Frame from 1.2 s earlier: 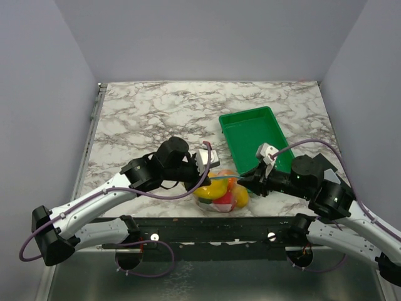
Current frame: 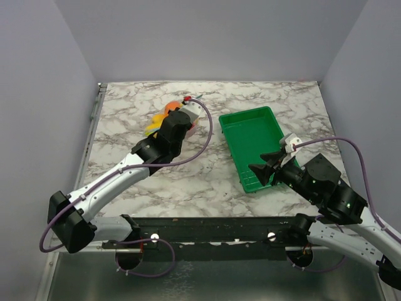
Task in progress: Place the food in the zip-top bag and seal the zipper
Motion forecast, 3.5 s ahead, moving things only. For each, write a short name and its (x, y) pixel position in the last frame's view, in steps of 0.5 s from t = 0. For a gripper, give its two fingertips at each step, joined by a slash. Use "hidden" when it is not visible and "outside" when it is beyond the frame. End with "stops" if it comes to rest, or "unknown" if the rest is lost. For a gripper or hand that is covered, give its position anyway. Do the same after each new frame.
clear zip-top bag of toy food: (172, 119) (179, 127) (185, 138) (187, 144) (189, 147) stops
robot's left gripper: (174, 119)/(174, 119) (182, 128)/(182, 128) (193, 144)/(194, 145) (195, 154)/(205, 159) (190, 155)/(210, 165) (183, 139)/(205, 146) (163, 129)/(186, 131) (154, 136)/(177, 137)
robot's right gripper: (249, 164)/(260, 155) (250, 166)/(262, 157) (246, 169)/(260, 160) (241, 172)/(257, 165) (239, 169)/(260, 166) (242, 154)/(265, 156) (254, 139)/(279, 141) (263, 133)/(288, 136)

